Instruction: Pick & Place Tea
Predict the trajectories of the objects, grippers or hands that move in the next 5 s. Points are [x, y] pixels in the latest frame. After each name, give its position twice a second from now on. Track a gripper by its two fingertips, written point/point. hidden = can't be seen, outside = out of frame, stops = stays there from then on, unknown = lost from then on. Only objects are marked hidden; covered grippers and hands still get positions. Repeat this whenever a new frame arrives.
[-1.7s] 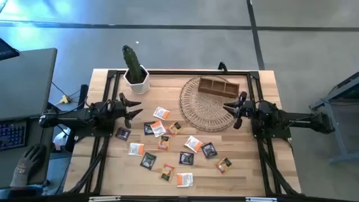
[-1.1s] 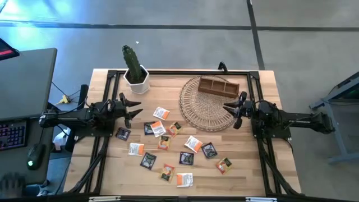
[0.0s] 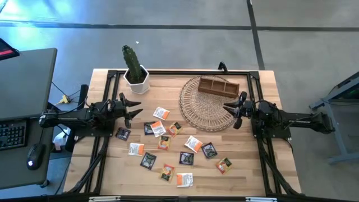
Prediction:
robot's right gripper: [223, 107]/[223, 104] [223, 107]/[223, 104] [223, 107]/[223, 104] [223, 107]/[223, 104] [223, 107]/[223, 104] [223, 104]/[224, 102] [226, 98]/[227, 96] [226, 97]/[228, 95] [218, 110]/[219, 105] [199, 137]/[197, 130] [190, 143]/[188, 138]

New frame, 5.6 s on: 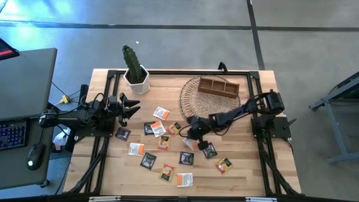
white and orange tea packet: [191, 143] [204, 100] [209, 82] [206, 81] stops
robot's right gripper: [188, 136]/[188, 136] [211, 85]/[211, 85] [213, 79]/[213, 79] [208, 76]/[208, 76] [207, 74]/[207, 74] [207, 75]/[209, 73] [207, 76]/[209, 73] [184, 104]/[185, 99] [166, 114]/[165, 110] [157, 111]/[157, 107] [159, 110]/[159, 106]

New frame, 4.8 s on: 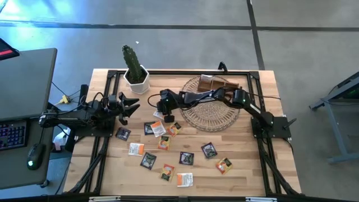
white and orange tea packet: [162, 113] [163, 112] [167, 109] [167, 109] [166, 110] [171, 104] [185, 91] [199, 77] [209, 73] [208, 77] [207, 77]
robot's right gripper: [158, 111]/[158, 107] [163, 109]/[163, 108] [163, 107]/[163, 107] [161, 107]/[161, 105] [164, 107]/[164, 101] [165, 108]/[165, 106] [168, 97]/[168, 97] [194, 66]/[194, 66] [214, 69]/[214, 69] [212, 74]/[212, 74] [211, 74]/[211, 74]

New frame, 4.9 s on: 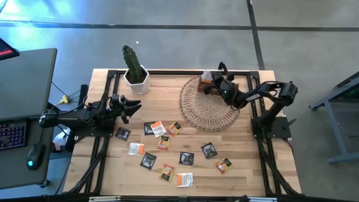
white and orange tea packet: [136, 149] [136, 149] [136, 149] [136, 149] [136, 149] [136, 149] [136, 149] [136, 149] [146, 142] [157, 132] [166, 123]
robot's left gripper: [141, 102]/[141, 105] [141, 102]/[141, 105] [141, 102]/[141, 106] [146, 112]/[146, 116] [156, 118]/[156, 123] [139, 134]/[143, 137] [127, 150]/[133, 152] [128, 153]/[132, 155] [130, 151]/[130, 151] [151, 127]/[151, 127] [167, 109]/[167, 109]
robot's right gripper: [212, 73]/[212, 73] [209, 74]/[211, 73] [206, 74]/[209, 72] [185, 96]/[187, 92] [182, 103]/[183, 100] [183, 104]/[184, 101] [183, 105]/[184, 101] [183, 104]/[184, 101] [183, 105]/[184, 101] [182, 109]/[182, 105] [181, 106]/[182, 103]

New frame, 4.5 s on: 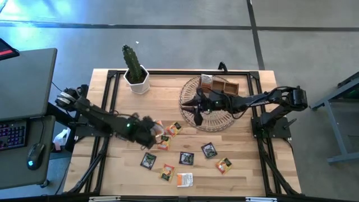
white and orange tea packet: [157, 132] [166, 123] [174, 115] [181, 108] [182, 108] [184, 104] [198, 87] [203, 79] stops
robot's left gripper: [151, 127]/[151, 127] [167, 109]/[167, 109] [172, 107]/[172, 107] [174, 106]/[174, 106] [174, 106]/[174, 106] [173, 103]/[175, 108] [173, 104]/[176, 110] [173, 104]/[176, 110] stops
robot's right gripper: [182, 109]/[182, 105] [181, 106]/[182, 103] [179, 105]/[180, 102] [179, 105]/[179, 102] [179, 104]/[179, 104] [184, 98]/[184, 98] [200, 76]/[200, 76] [202, 74]/[202, 74] [201, 74]/[201, 73] [204, 74]/[206, 71] [200, 80]/[203, 77]

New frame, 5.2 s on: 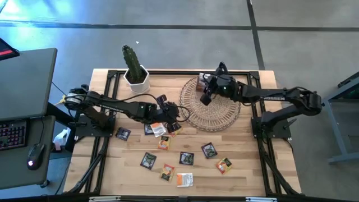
white and orange tea packet: [185, 180] [185, 180] [185, 180] [185, 180] [185, 180] [185, 180] [185, 180] [183, 179] [181, 177] [185, 162] [186, 155]
black tea packet: [187, 158] [187, 158] [187, 158] [187, 158] [187, 158] [187, 158] [187, 158] [187, 158] [187, 158] [191, 150] [193, 146]
robot's left gripper: [177, 108]/[179, 115] [182, 112]/[185, 118] [183, 112]/[185, 118] [183, 112]/[185, 118] [185, 111]/[187, 117] [187, 112]/[188, 119] [184, 114]/[187, 120] [184, 116]/[186, 122] [184, 120]/[186, 126] [178, 137]/[177, 143] [184, 146]/[183, 152]
robot's right gripper: [198, 84]/[200, 81] [193, 105]/[193, 102] [196, 121]/[196, 117] [193, 142]/[191, 135] [188, 139]/[187, 133] [195, 159]/[192, 153] [196, 178]/[192, 174] [191, 177]/[188, 173] [189, 172]/[189, 172] [191, 162]/[191, 162] [190, 155]/[190, 155]

